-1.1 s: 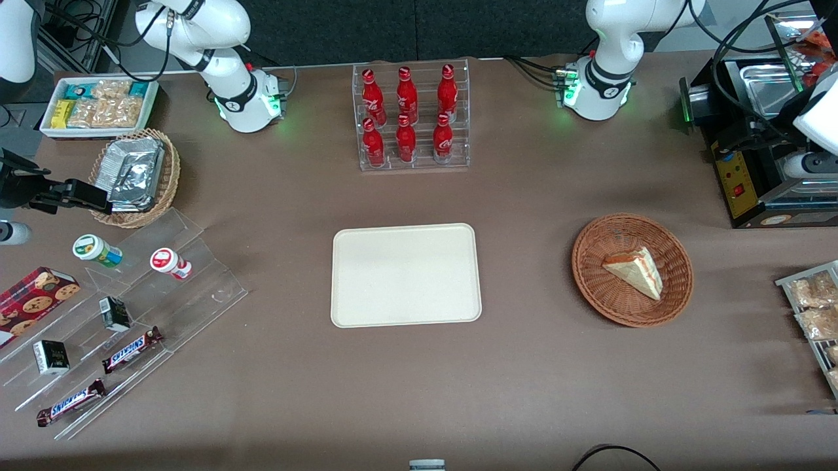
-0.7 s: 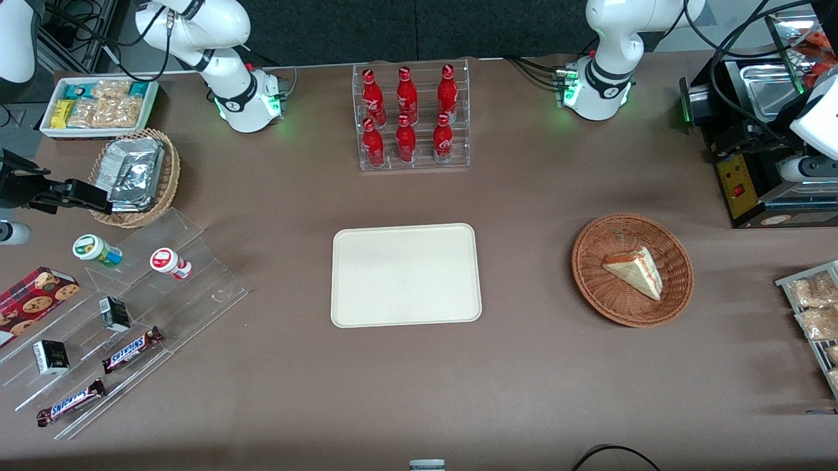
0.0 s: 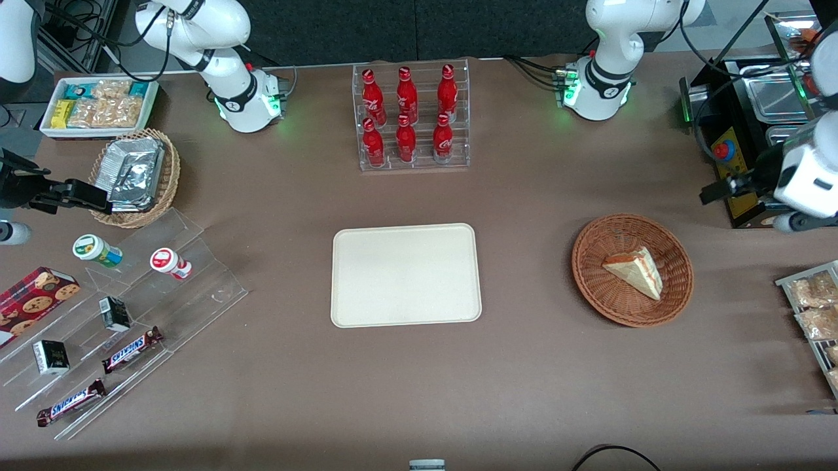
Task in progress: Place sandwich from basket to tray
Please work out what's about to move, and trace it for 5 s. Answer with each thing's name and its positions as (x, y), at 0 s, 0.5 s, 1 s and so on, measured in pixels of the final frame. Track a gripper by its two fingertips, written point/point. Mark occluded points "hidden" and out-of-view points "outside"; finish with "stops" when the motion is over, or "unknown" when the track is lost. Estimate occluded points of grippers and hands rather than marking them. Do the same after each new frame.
triangular sandwich: (636, 271) (636, 271) (636, 271) (636, 271) (636, 271) (636, 271) (636, 270) (636, 263) (568, 265) (489, 269) (429, 274)
gripper: (703, 201)/(748, 187) (678, 248)/(701, 219) (657, 269)/(668, 237) (644, 276)/(654, 245) (637, 275)/(648, 244) (627, 267)/(635, 247) (631, 258)/(635, 251) (635, 245)/(638, 240) (555, 253)/(560, 249) (454, 244)/(460, 242) (427, 249)/(433, 248)

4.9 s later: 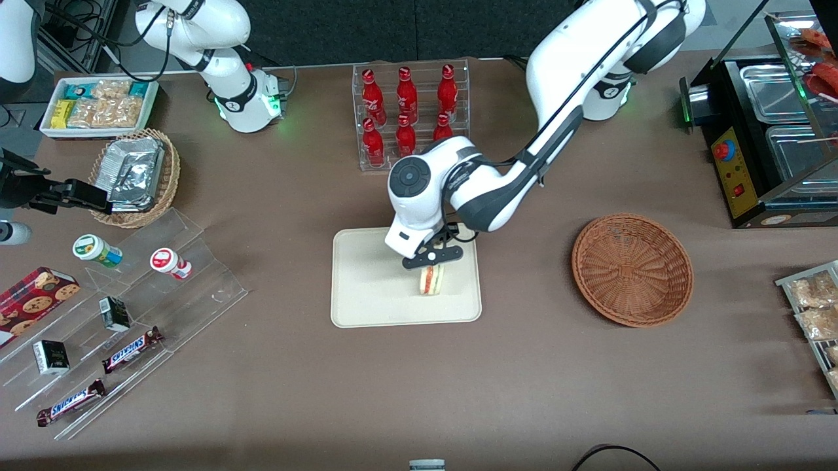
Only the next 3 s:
gripper: (431, 247)/(436, 246) (422, 257)/(427, 256) (414, 263)/(433, 256) (441, 248)/(479, 228) (554, 208)/(600, 182) (658, 152)/(713, 136) (748, 118)/(806, 112)

